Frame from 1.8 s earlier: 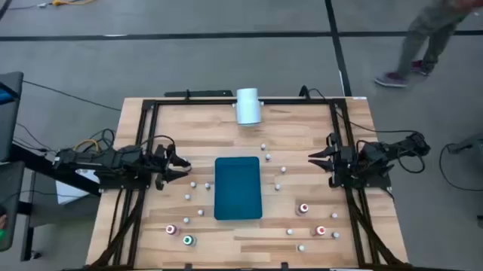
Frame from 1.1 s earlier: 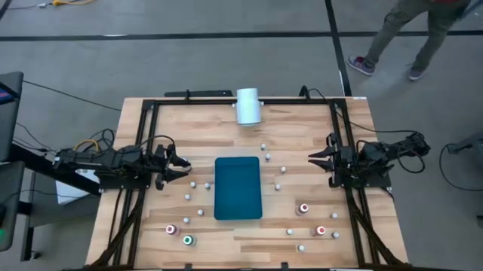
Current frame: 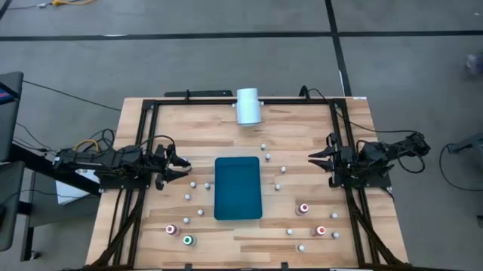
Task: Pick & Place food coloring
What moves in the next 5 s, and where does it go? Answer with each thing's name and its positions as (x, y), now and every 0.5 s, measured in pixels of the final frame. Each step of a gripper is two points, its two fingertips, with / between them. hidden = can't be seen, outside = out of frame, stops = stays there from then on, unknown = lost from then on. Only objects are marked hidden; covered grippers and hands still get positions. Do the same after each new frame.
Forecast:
robot's left gripper: (191, 166)/(188, 174) (191, 164)/(189, 173) (191, 162)/(189, 170) (191, 163)/(189, 172) (182, 157)/(179, 167) (169, 149)/(165, 160) (172, 149)/(169, 159) (179, 150)/(177, 160) (179, 150)/(177, 159) (179, 151)/(177, 158) (175, 149)/(176, 155)
robot's right gripper: (309, 160)/(308, 157) (308, 161)/(308, 157) (308, 161)/(308, 158) (313, 156)/(312, 153) (314, 154)/(314, 151) (316, 152)/(315, 149) (318, 146)/(318, 143) stops

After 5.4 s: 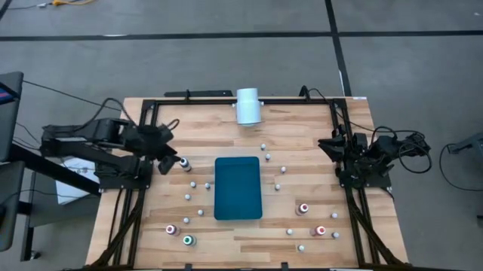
robot's left gripper: (178, 153)/(181, 159) (172, 153)/(177, 159) (174, 153)/(178, 158) (175, 161)/(179, 167) (171, 155)/(176, 161) (169, 154)/(177, 165) (167, 156)/(177, 168) (170, 153)/(180, 166) (174, 154)/(184, 166) stops

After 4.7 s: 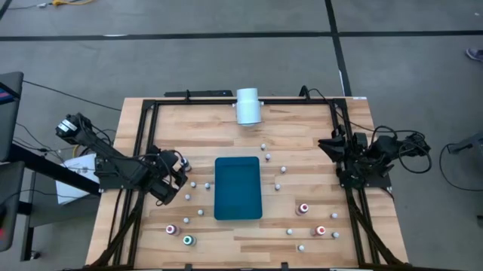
robot's left gripper: (176, 151)/(187, 162) (176, 152)/(187, 162) (177, 151)/(187, 162) (178, 152)/(189, 163) (178, 152)/(189, 163) (178, 152)/(189, 163) (179, 151)/(191, 161) (184, 154)/(191, 160) stops
robot's right gripper: (318, 145)/(318, 142) (318, 145)/(318, 142) (318, 145)/(318, 142) (313, 149)/(313, 146) (308, 155)/(308, 152) stops

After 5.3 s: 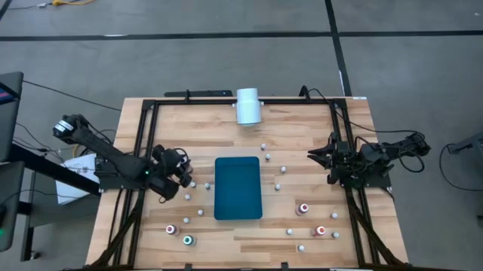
blue food coloring bottle: (187, 166) (189, 160) (190, 154) (199, 156) (211, 165) (223, 163) (222, 159) (218, 172) (201, 187) (205, 190) (214, 189)
robot's left gripper: (187, 155)/(190, 159) (190, 143)/(193, 147) (190, 137)/(193, 142) (197, 149)/(200, 154) (209, 150)/(212, 155) (217, 147)/(218, 151) (215, 143)/(214, 146) (215, 155)/(212, 160) (195, 173)/(189, 179) (187, 176)/(181, 182) (216, 174)/(213, 179)

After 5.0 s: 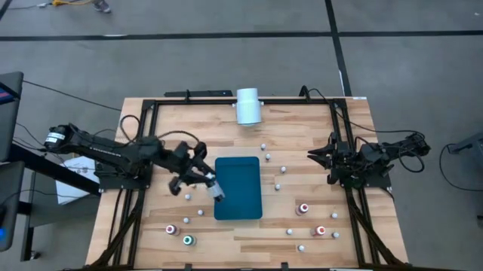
blue food coloring bottle: (214, 189) (221, 176) (228, 162) (243, 161) (249, 162) (250, 164) (250, 167) (251, 170) stops
robot's left gripper: (216, 174)/(213, 179) (220, 160)/(221, 165) (231, 150)/(233, 155) (249, 153)/(250, 158) (252, 153)/(254, 158) (254, 159)/(256, 164) (255, 162)/(256, 167) stops

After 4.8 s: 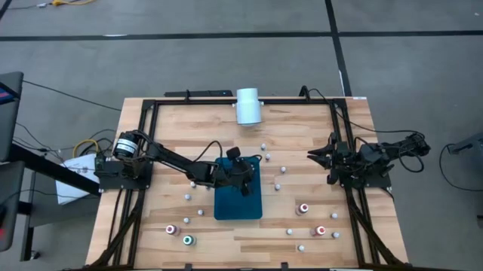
robot's left gripper: (255, 164)/(257, 169) (255, 163)/(257, 170) (255, 163)/(257, 170) (255, 164)/(258, 170) (255, 163)/(257, 170) (255, 163)/(257, 170) (254, 160)/(258, 171) (252, 155)/(257, 168) (234, 149)/(239, 164) (208, 151)/(214, 165) (192, 153)/(199, 166)
robot's right gripper: (308, 156)/(308, 153) (308, 156)/(308, 153) (308, 156)/(308, 153) (308, 156)/(308, 153) (308, 156)/(308, 153) (308, 156)/(308, 153) (308, 156)/(308, 153) (308, 155)/(308, 152) (310, 152)/(310, 149) (307, 147)/(307, 144) (288, 150)/(288, 147)

